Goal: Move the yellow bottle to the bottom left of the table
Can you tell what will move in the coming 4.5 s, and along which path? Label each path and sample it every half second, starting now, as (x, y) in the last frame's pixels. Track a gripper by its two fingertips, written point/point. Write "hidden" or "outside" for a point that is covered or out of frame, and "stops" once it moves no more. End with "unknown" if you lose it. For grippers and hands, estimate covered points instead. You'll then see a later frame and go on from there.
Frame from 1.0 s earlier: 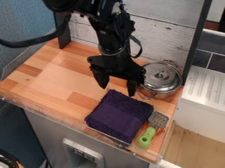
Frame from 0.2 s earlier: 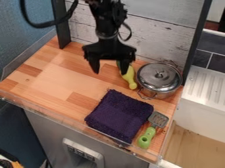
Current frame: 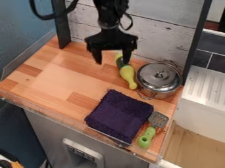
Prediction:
yellow bottle with green label: (126, 70) (126, 70) (126, 70) (124, 70) (120, 62) (104, 47) (73, 49) (51, 66) (45, 80) (42, 89)
black robot gripper: (99, 64)/(126, 64) (108, 62)/(133, 60) (111, 69)/(134, 67) (113, 76)/(133, 72) (111, 69)/(128, 65) (94, 55)/(112, 49) (63, 58)/(82, 50) (42, 76)/(60, 66) (38, 90)/(55, 80) (33, 97)/(51, 86)

